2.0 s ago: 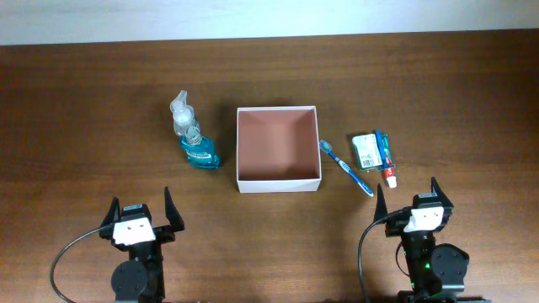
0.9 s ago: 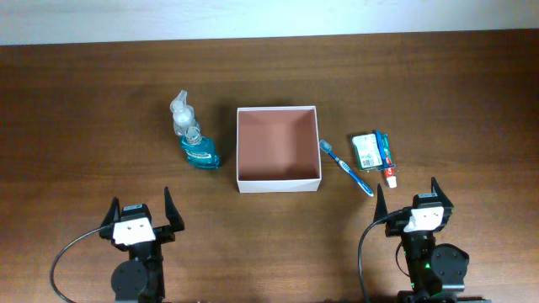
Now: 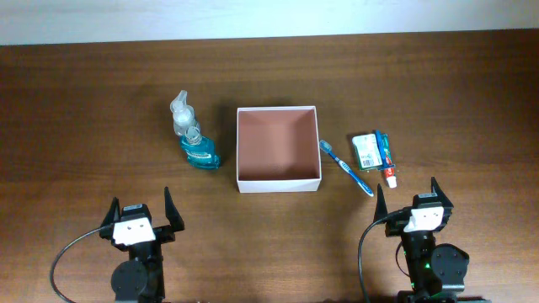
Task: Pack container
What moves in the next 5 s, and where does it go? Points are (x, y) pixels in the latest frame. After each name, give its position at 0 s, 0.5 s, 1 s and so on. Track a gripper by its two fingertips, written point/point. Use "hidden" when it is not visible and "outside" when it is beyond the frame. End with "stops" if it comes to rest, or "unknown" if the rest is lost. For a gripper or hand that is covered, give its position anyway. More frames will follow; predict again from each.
robot's left gripper: (119, 198)/(165, 189) (119, 198)/(165, 189) (119, 198)/(165, 189) (119, 198)/(165, 189) (119, 198)/(165, 189) (119, 198)/(165, 189) (119, 198)/(165, 189) (119, 198)/(165, 189) (119, 198)/(165, 189) (104, 186)/(156, 178) (124, 113)/(177, 117)

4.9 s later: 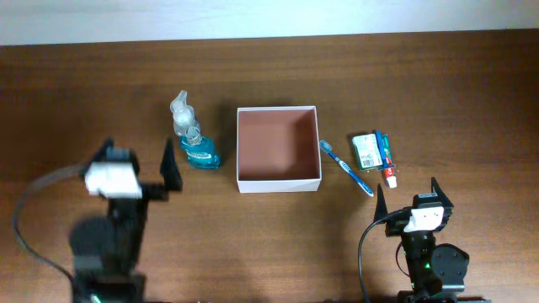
teal mouthwash bottle: (199, 150) (199, 150) (199, 150) (199, 150) (199, 150) (200, 144) (214, 131) (250, 124) (264, 115) (261, 116) (259, 117)
robot's left gripper: (116, 134)/(170, 135) (188, 103)/(223, 109) (181, 120)/(219, 119) (175, 134)/(218, 132) (189, 136)/(204, 135) (184, 127)/(197, 126) (188, 99)/(202, 96) (238, 86)/(251, 83) (244, 95)/(257, 92) (243, 101)/(256, 98) (243, 102)/(255, 98)

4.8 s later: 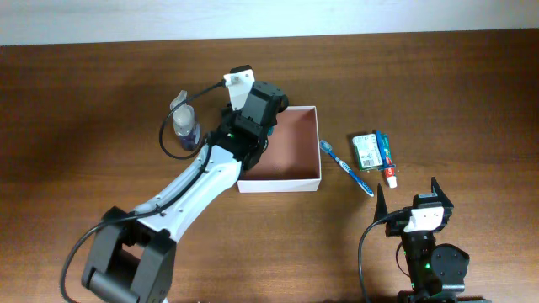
clear pump bottle with purple liquid: (185, 122) (185, 122) (185, 122) hidden (185, 122) (185, 122) (185, 122) (185, 122) (184, 127) (184, 125) (219, 132)
robot's left gripper: (242, 99)/(254, 96) (234, 103)/(262, 96) (234, 90)/(270, 90) (194, 93)/(241, 101) (146, 103)/(191, 106) (165, 107)/(198, 109) (168, 117)/(199, 118) (166, 105)/(195, 105) (176, 101)/(183, 101) (176, 99)/(184, 99) (211, 104)/(219, 105)

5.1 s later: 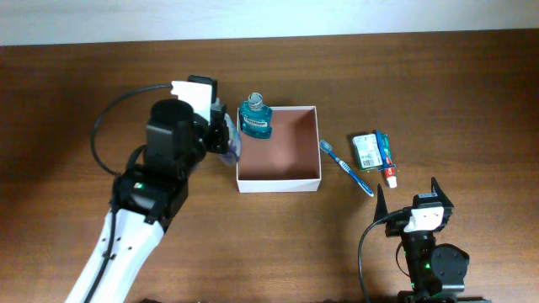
clear pump bottle with purple liquid: (224, 134) (239, 135) (253, 135) (253, 137) (250, 142) (251, 147) stops
robot's left gripper: (215, 105)/(224, 107) (237, 105)/(245, 106) (249, 107)/(257, 108) (251, 109)/(259, 111) (252, 110)/(261, 113) (243, 110)/(267, 116) (238, 110)/(267, 117) (187, 95)/(227, 97) (91, 127)/(138, 104) stops
robot's right gripper: (380, 185)/(425, 180) (380, 185)/(425, 180) (380, 185)/(425, 180) (380, 185)/(425, 180) (380, 185)/(425, 180) (380, 185)/(425, 180) (380, 185)/(425, 180) (380, 185)/(425, 180) (380, 185)/(425, 180) (381, 183)/(428, 175) (373, 138)/(416, 129)

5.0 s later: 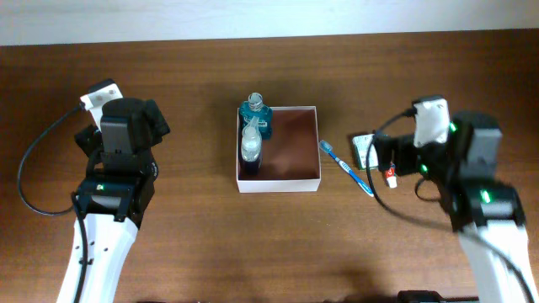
green and white soap packet: (367, 151) (367, 151) (367, 151) (367, 151) (367, 151) (367, 151) (367, 151) (367, 152) (366, 153) (368, 140) (343, 132)
robot's right gripper: (373, 138)/(416, 129) (358, 157)/(382, 155) (349, 150)/(375, 145) (350, 152)/(377, 145) (348, 152)/(377, 145) (347, 154)/(373, 148) (348, 155)/(372, 149) (349, 155)/(370, 150) (351, 154)/(368, 151) (359, 144)/(368, 142) (338, 126)/(346, 126)

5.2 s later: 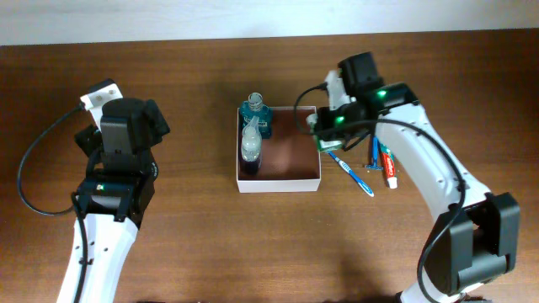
green and white soap packet: (325, 132) (295, 140) (292, 141) (291, 141) (276, 151) stops
robot's right gripper: (316, 131)/(324, 130) (285, 140)/(293, 138) (282, 141)/(291, 139) (279, 140)/(291, 139) (279, 153)/(305, 146) (336, 147)/(365, 139) (349, 151)/(370, 144) (352, 160)/(361, 154) (346, 171)/(352, 166) (344, 175)/(349, 169) (348, 174)/(358, 164)

